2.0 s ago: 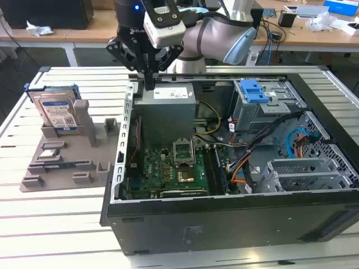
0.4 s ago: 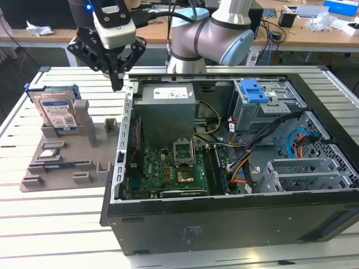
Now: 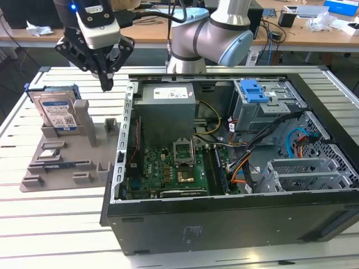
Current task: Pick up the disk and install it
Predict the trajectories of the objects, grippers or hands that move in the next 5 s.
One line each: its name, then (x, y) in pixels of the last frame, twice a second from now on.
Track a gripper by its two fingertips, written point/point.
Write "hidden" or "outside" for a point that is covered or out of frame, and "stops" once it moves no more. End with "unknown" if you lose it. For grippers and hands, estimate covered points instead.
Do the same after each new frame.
black gripper: (106, 91)/(108, 90) (100, 92)/(103, 90) (93, 92)/(95, 90) (84, 92)/(86, 91) (74, 92)/(76, 91) (64, 92)/(66, 91) (55, 93)/(57, 91) (50, 93)/(52, 92) (45, 93)/(47, 92) (40, 93)/(43, 92) (36, 93)/(38, 92)

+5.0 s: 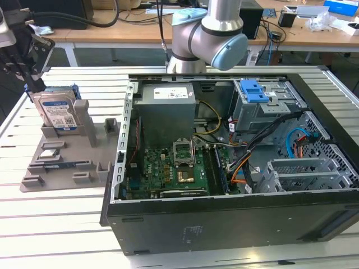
black gripper: (36, 93)/(38, 92) (31, 93)/(34, 92) (27, 94)/(30, 92) (24, 94)/(27, 92) (22, 94)/(24, 92) (19, 94)/(21, 92) (15, 94)/(18, 92) (12, 94)/(14, 92) (9, 94)/(11, 92) (6, 94)/(8, 92) (3, 94)/(6, 92)

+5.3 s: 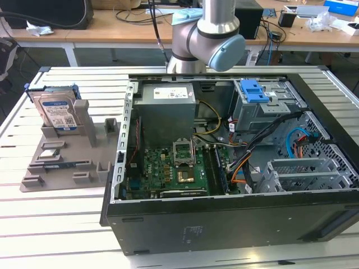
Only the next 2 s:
black gripper: (2, 94)/(4, 92) (1, 94)/(2, 92) (0, 93)/(0, 92) (3, 91)/(4, 89) (6, 89)/(8, 87)

